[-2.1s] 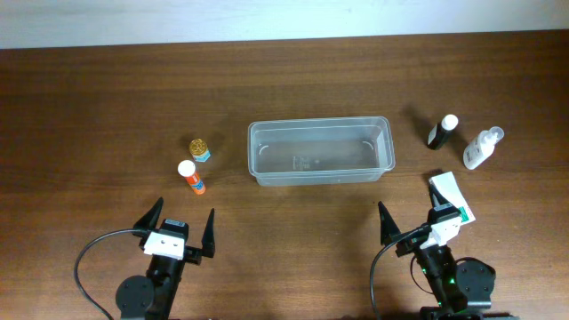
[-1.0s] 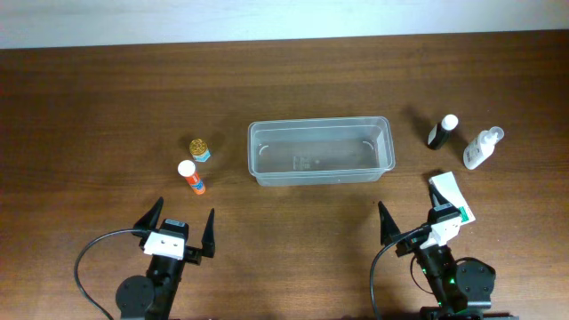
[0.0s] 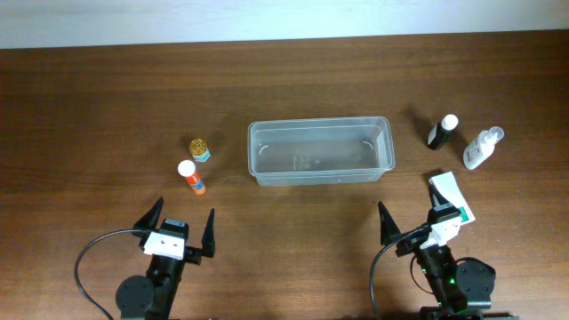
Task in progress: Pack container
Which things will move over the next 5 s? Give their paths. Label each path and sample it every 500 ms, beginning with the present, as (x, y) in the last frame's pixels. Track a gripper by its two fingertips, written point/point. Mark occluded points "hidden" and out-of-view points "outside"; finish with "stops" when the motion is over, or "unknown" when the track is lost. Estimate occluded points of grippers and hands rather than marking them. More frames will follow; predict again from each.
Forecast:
robot's right gripper: (381, 203)/(424, 189) (367, 214)/(401, 194) (407, 191)/(455, 188) (451, 157)/(510, 165) (456, 161)/(507, 179) (459, 180)/(511, 193) (451, 178)/(499, 177) (435, 192)/(476, 188) (432, 191)/(471, 187) (423, 202)/(461, 199) (420, 203)/(454, 201)

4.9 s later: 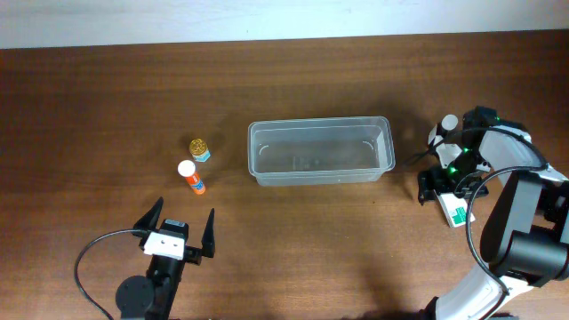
white and green box: (452, 199) (448, 200) (443, 201) (437, 197) (434, 197) (437, 179) (421, 142) (348, 126) (316, 126) (316, 137) (312, 141)
robot's right gripper: (420, 201)/(456, 199) (423, 203)/(451, 203) (428, 201)/(446, 201) (424, 197)/(440, 198) (424, 198)/(435, 199) (426, 176)/(437, 178) (409, 141)/(419, 142) (334, 124)/(344, 122) (305, 122)/(317, 120) (309, 137)/(322, 136) (303, 140)/(316, 140)

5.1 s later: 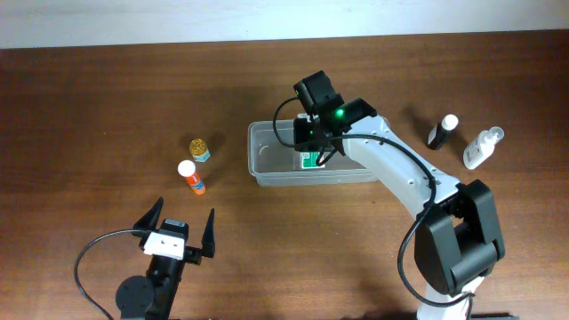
white and green box: (311, 141) (309, 154) stops
robot's right gripper: (302, 139)/(315, 139) (302, 145)/(319, 145) (308, 138)/(330, 137) (367, 116)/(413, 109) (425, 106)/(470, 118) (420, 109)/(459, 122) (417, 113)/(452, 125) (428, 116)/(462, 128) (429, 122)/(456, 130) (434, 125)/(448, 129) (436, 126)/(446, 129)

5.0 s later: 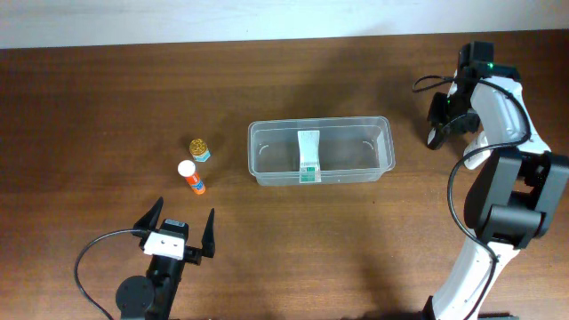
dark bottle with white cap: (442, 132) (448, 121) (454, 110) (404, 110) (371, 129) (356, 142) (355, 148) (355, 154) stops
robot's right gripper: (436, 126)/(446, 129) (439, 131)/(447, 134) (450, 99)/(460, 102) (383, 99)/(393, 100) (355, 120)/(364, 119) (349, 134)/(358, 134) (348, 138)/(359, 137) (348, 137)/(363, 137) (430, 80)/(454, 83) (494, 109)/(520, 118) (503, 119)/(527, 131)

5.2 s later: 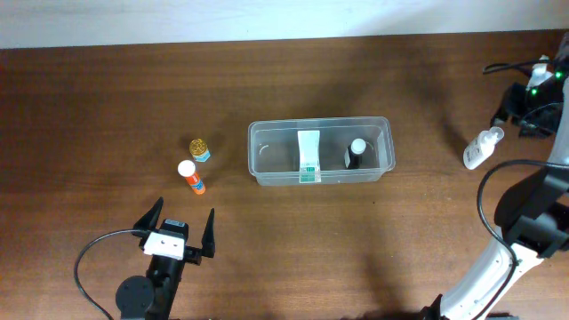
white bottle with clear cap: (482, 148) (482, 148) (482, 148) (482, 148) (480, 138) (476, 111) (418, 105) (391, 126) (384, 135) (380, 140) (378, 142)
robot's right gripper: (492, 122)/(514, 132) (482, 133)/(503, 142) (474, 146)/(492, 154) (477, 146)/(489, 151) (475, 145)/(484, 150) (471, 107)/(480, 112) (395, 100)/(407, 100) (384, 125)/(395, 125) (376, 128)/(387, 128) (372, 138)/(383, 138) (371, 137)/(382, 137)

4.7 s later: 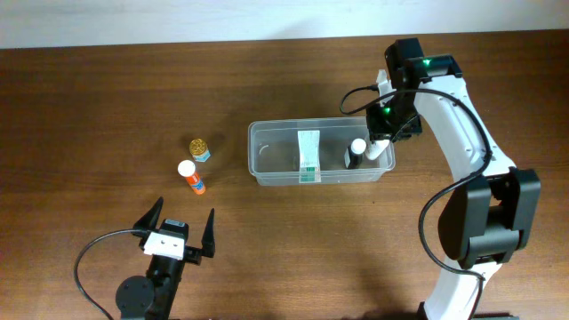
robot's left gripper: (164, 200)/(211, 210) (164, 200)/(211, 210) (164, 200)/(211, 210) (164, 200)/(211, 210) (164, 200)/(211, 210) (164, 200)/(211, 210) (164, 200)/(211, 210) (164, 200)/(211, 210) (161, 192)/(211, 205) (150, 176)/(204, 192) (168, 104)/(215, 120)
robot's right gripper: (372, 138)/(383, 138) (371, 137)/(382, 136) (375, 122)/(394, 122) (395, 104)/(446, 102) (449, 159)/(507, 172) (466, 177)/(513, 201) (456, 172)/(498, 197) stops

